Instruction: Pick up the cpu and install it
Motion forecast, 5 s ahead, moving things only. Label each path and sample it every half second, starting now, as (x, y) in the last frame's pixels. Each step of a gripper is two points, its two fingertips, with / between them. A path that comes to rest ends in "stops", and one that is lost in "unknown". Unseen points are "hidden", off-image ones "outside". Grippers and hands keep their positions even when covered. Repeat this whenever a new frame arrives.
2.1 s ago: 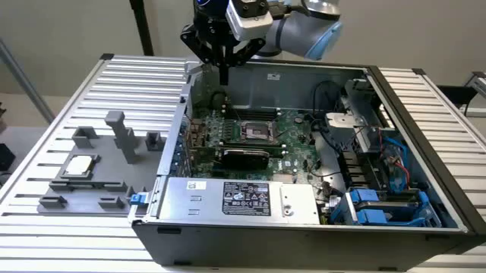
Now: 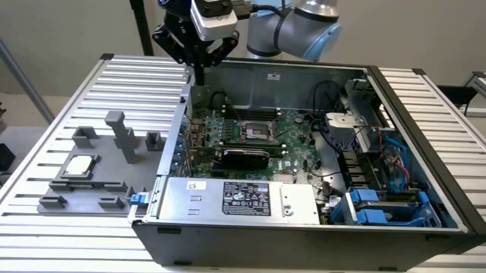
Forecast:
gripper: (203, 83)/(202, 83) (189, 84)/(188, 84) (176, 84)/(175, 84) (163, 85)/(162, 85) (150, 86)/(149, 86) (136, 87)/(135, 87) (124, 88)/(123, 88) (111, 90)/(110, 90) (99, 93)/(98, 93) (87, 95)/(86, 95) (75, 98)/(74, 97)

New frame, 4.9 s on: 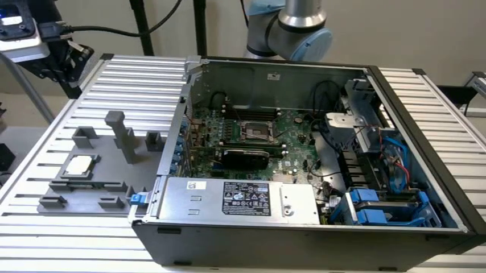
gripper: (77, 97)/(76, 97) (65, 99)/(64, 99) (52, 101)/(51, 101) (49, 101)/(48, 101) (49, 101)/(48, 101) (49, 101)/(48, 101) (53, 102)/(44, 101) (58, 101)/(38, 100) (63, 100)/(32, 98) (67, 102)/(29, 100) (69, 107)/(32, 105)

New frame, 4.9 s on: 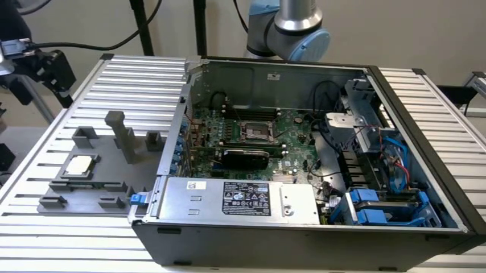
gripper: (68, 106)/(31, 104) (70, 111)/(33, 109) (70, 118)/(34, 115) (70, 125)/(33, 123) (73, 133)/(37, 131) (81, 137)/(45, 135) (84, 140)/(47, 138) (85, 143)/(50, 142) (87, 146)/(52, 145) (89, 149)/(54, 148) (90, 152)/(56, 151)

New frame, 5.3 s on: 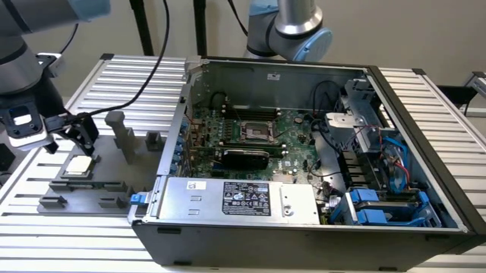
gripper: (90, 154)/(57, 153) (91, 157)/(58, 155) (91, 160)/(59, 158) (91, 163)/(58, 161) (92, 165)/(60, 163) (94, 165)/(63, 163) stops

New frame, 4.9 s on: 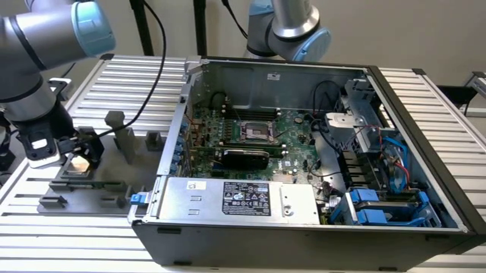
silver square CPU: (79, 165) (79, 165) (79, 165) (79, 165) (79, 165) (79, 165) (79, 165) (78, 164) (75, 161) (70, 155) (65, 149)
gripper: (96, 166)/(66, 164) (96, 166)/(65, 164) (96, 167)/(65, 164) (94, 167)/(68, 165) (94, 167)/(68, 165) (92, 167)/(70, 166) (92, 167)/(71, 166) (91, 167)/(71, 166) (89, 164)/(68, 163) (85, 158)/(63, 156) (81, 151)/(59, 150)

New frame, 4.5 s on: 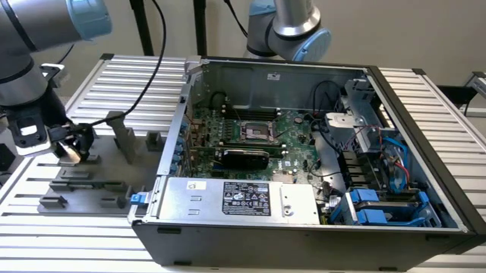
silver square CPU: (70, 155) (65, 149) (61, 142) (58, 135) (55, 126) (54, 117) (55, 108) (63, 97) (73, 90) (86, 87) (100, 85)
gripper: (85, 158)/(63, 156) (81, 151)/(59, 150) (78, 144)/(55, 142) (75, 136)/(51, 134) (72, 128)/(48, 126) (72, 119)/(46, 117) (75, 110)/(49, 107) (83, 99)/(56, 97) (92, 90)/(64, 87) (104, 85)/(76, 83) (119, 84)/(90, 81)

